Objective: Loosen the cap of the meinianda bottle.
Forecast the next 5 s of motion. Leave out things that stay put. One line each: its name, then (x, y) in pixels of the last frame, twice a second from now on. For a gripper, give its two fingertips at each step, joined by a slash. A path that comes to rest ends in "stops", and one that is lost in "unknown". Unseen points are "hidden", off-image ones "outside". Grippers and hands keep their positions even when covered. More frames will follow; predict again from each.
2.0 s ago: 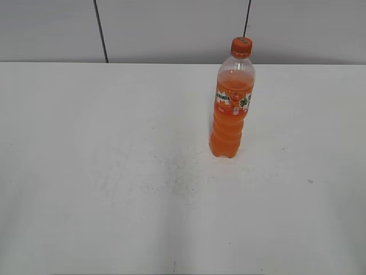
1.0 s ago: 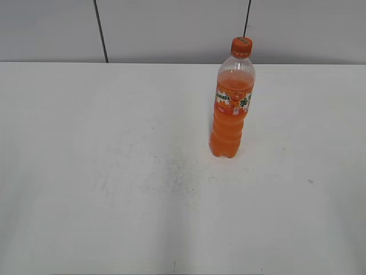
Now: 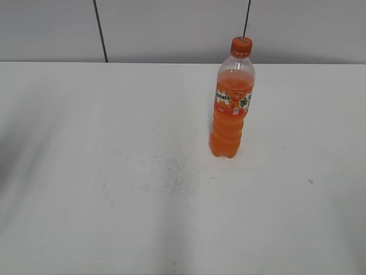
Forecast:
robot's left gripper: outside (25, 25)/(50, 32) (134, 52)/(142, 66) (196, 87)/(199, 107) (226, 94)/(231, 114) (232, 103)/(239, 122) (236, 102)/(243, 117) stops
robot's right gripper: outside outside outside outside outside outside outside outside outside (289, 32)/(313, 30) (234, 38)/(257, 37)

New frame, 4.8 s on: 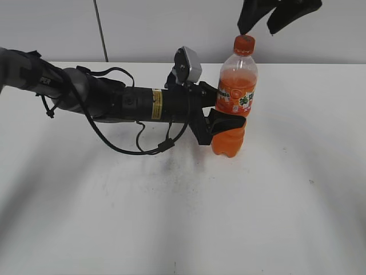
robot's right gripper: (245, 29)/(269, 29) (236, 41)/(257, 40) (237, 44)/(250, 40) (242, 48)/(242, 36) (228, 20)/(248, 6) (231, 32)/(256, 32) (235, 36)/(252, 36) (235, 50)/(253, 50) (235, 43)/(252, 42) (240, 45)/(249, 38) (245, 47)/(244, 35)

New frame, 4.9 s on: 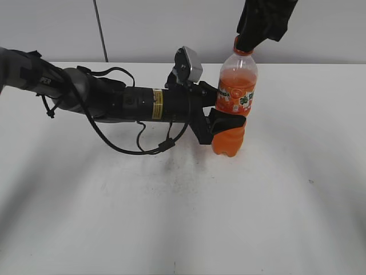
robot's right gripper: (245, 47)/(244, 35) (239, 35)/(250, 14) (232, 47)/(260, 44) (236, 47)/(250, 45) (250, 50)/(250, 38) (249, 42)/(261, 21) (238, 32)/(265, 32) (239, 40)/(255, 40) (246, 42)/(250, 34) (244, 40)/(246, 26) (233, 25)/(259, 23)

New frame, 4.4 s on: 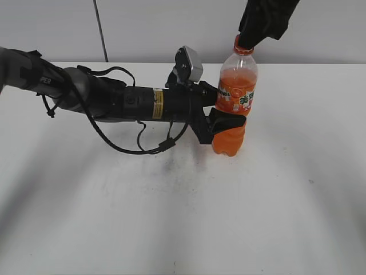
robot's right gripper: (246, 43)/(247, 32) (236, 19)/(260, 15) (234, 44)/(253, 41) (244, 46)/(250, 37) (248, 44)/(247, 32) (238, 22)/(262, 19) (235, 43)/(255, 41) (243, 47)/(249, 38) (247, 49)/(250, 35) (239, 29)/(267, 24) (235, 39)/(260, 40)

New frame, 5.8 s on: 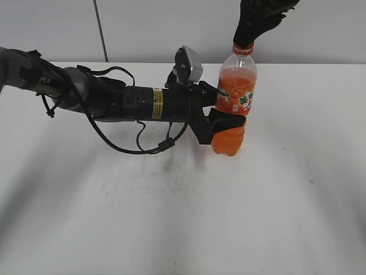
robot's right gripper: (242, 43)/(247, 34) (240, 43)/(242, 33) (233, 30)/(254, 22) (233, 38)/(258, 35) (238, 40)/(252, 39) (244, 43)/(246, 33) (241, 43)/(243, 32) (230, 23)/(256, 15) (232, 40)/(257, 36) (238, 40)/(251, 38) (243, 44)/(245, 33)

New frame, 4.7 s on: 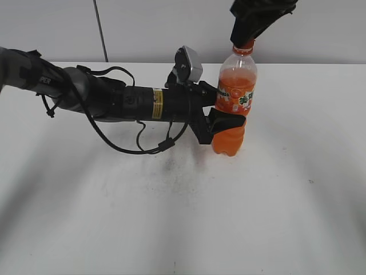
orange bottle cap: (244, 41) (244, 41) (244, 41) (244, 41) (244, 41) (241, 40) (262, 48) (302, 64) (342, 81) (319, 127) (312, 137)
robot's right gripper: (239, 42)/(249, 36) (243, 43)/(245, 32) (236, 25)/(258, 11) (233, 37)/(261, 36) (236, 46)/(250, 43) (236, 50)/(239, 39) (236, 16)/(241, 5) (320, 5)/(334, 2) (329, 84)/(343, 83) (307, 129)/(321, 129) (301, 140)/(314, 139)

